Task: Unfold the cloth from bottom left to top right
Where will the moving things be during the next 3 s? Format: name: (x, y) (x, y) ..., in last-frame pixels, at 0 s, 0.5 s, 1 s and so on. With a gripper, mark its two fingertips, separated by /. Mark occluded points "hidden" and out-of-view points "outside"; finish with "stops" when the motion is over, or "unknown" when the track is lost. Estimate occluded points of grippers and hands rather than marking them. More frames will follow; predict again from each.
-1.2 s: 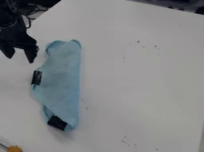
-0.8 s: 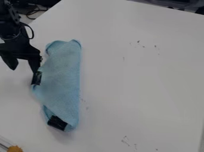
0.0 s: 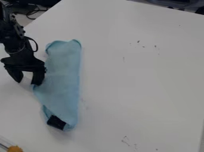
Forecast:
light blue cloth: (60, 84) (57, 82) (56, 85) (63, 86) (75, 84) (85, 83) (88, 83)
black robot gripper: (19, 83)/(38, 85) (28, 80)/(34, 82) (30, 72)/(34, 74) (56, 64)/(60, 65) (91, 69)/(94, 70) (119, 77)/(122, 78) (119, 78)/(127, 80)

